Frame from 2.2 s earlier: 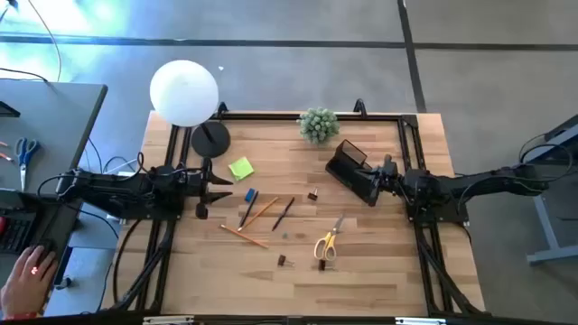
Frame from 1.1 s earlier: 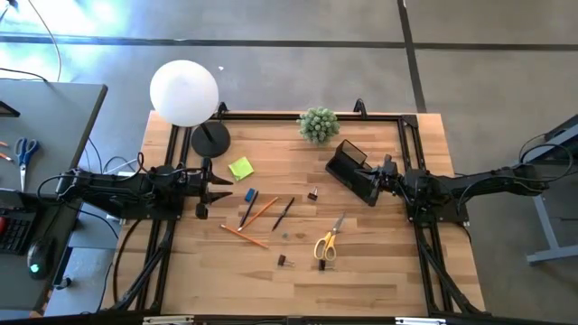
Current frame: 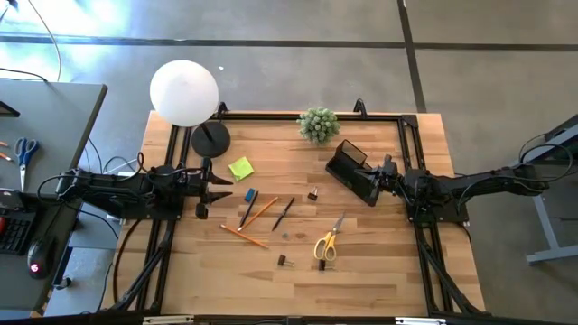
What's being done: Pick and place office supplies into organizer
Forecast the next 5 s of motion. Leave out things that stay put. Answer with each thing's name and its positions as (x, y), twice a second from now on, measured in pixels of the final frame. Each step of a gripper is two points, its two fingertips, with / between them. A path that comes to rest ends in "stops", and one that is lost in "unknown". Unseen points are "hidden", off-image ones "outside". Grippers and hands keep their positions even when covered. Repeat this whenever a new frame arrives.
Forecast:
robot's left gripper: (233, 185)/(233, 193) (233, 184)/(233, 192) (229, 177)/(228, 185) (225, 167)/(225, 175) (229, 165)/(229, 173) (246, 174)/(247, 182) (258, 180)/(258, 188) (262, 185)/(262, 192) stops
robot's right gripper: (354, 171)/(354, 171) (354, 171)/(354, 171) (354, 171)/(354, 171) (355, 167)/(355, 167) (345, 177)/(345, 176) (323, 181)/(323, 176) (314, 193)/(312, 188) (311, 200)/(303, 187) (311, 202)/(307, 190) (310, 199)/(309, 191) (313, 198)/(314, 194)

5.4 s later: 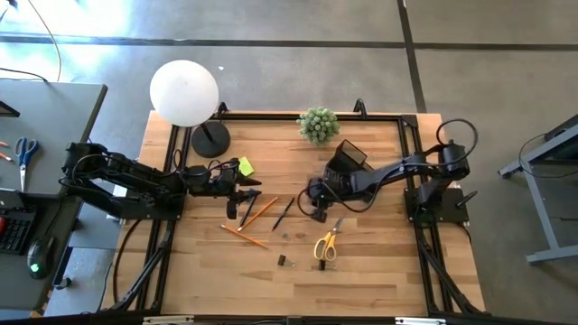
robot's right gripper: (309, 199)/(310, 194) (310, 198)/(311, 196) (313, 193)/(313, 193) (334, 177)/(334, 177) (338, 171)/(338, 171) (341, 172)/(341, 172) (342, 174)/(340, 168) (309, 192)/(308, 185) (289, 206)/(286, 199) (283, 211)/(280, 205) (284, 218)/(280, 212)

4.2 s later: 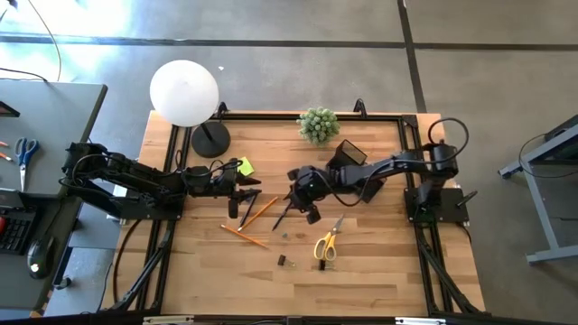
black pen: (284, 214) (284, 214) (284, 214) (284, 214) (284, 207) (284, 199) (284, 191) (301, 175) (322, 157) (343, 139) (346, 140)
robot's right gripper: (286, 208)/(283, 201) (283, 215)/(279, 208) (285, 216)/(282, 212) (289, 214)/(288, 213) (306, 190)/(306, 190) (287, 187)/(285, 182) (291, 192)/(290, 189) (300, 195)/(299, 193) (306, 175)/(306, 175) (339, 134)/(340, 134) (350, 140)/(350, 139)

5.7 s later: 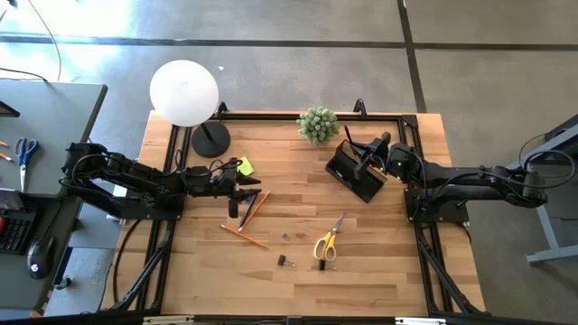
black pen: (350, 142) (352, 147) (354, 152) stops
robot's right gripper: (350, 145)/(351, 144) (351, 146)/(351, 145) (352, 146)/(354, 144) (349, 148)/(354, 143) (337, 160)/(339, 152) (326, 202)/(325, 194) (327, 232)/(323, 224) (334, 248)/(329, 240) (334, 237)/(328, 230) (337, 240)/(328, 232) (336, 241)/(329, 235)

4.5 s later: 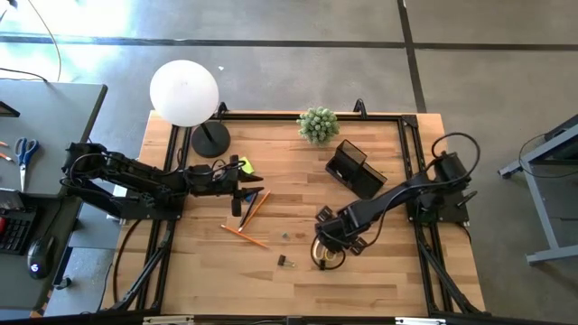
yellow-handled scissors: (330, 240) (330, 240) (327, 242) (320, 227) (319, 190) (340, 144) (353, 136) (354, 139) (354, 141) (352, 143) (348, 147)
robot's right gripper: (337, 240)/(328, 232) (336, 241)/(329, 235) (331, 242)/(327, 237) (326, 232)/(323, 227) (324, 192)/(323, 186) (340, 145)/(342, 139) (352, 138)/(355, 133) (352, 143)/(356, 138) (353, 145)/(356, 140) (353, 145)/(357, 141) (353, 145)/(362, 136)

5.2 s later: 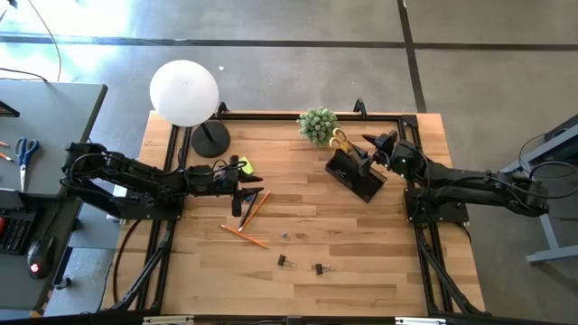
robot's left gripper: (263, 181)/(264, 188) (263, 181)/(264, 188) (263, 181)/(264, 188) (263, 181)/(264, 188) (263, 179)/(264, 187) (262, 175)/(263, 182) (263, 180)/(265, 187) (254, 181)/(257, 188) (247, 191)/(249, 197) (244, 196)/(246, 202) (250, 193)/(252, 199)
robot's right gripper: (352, 144)/(361, 135) (347, 145)/(353, 137) (342, 159)/(345, 149) (323, 176)/(326, 165) (303, 192)/(304, 181) (305, 199)/(305, 190) (305, 199)/(306, 190) (305, 198)/(306, 188) (304, 192)/(305, 183) (304, 193)/(304, 184) (306, 210)/(305, 202)

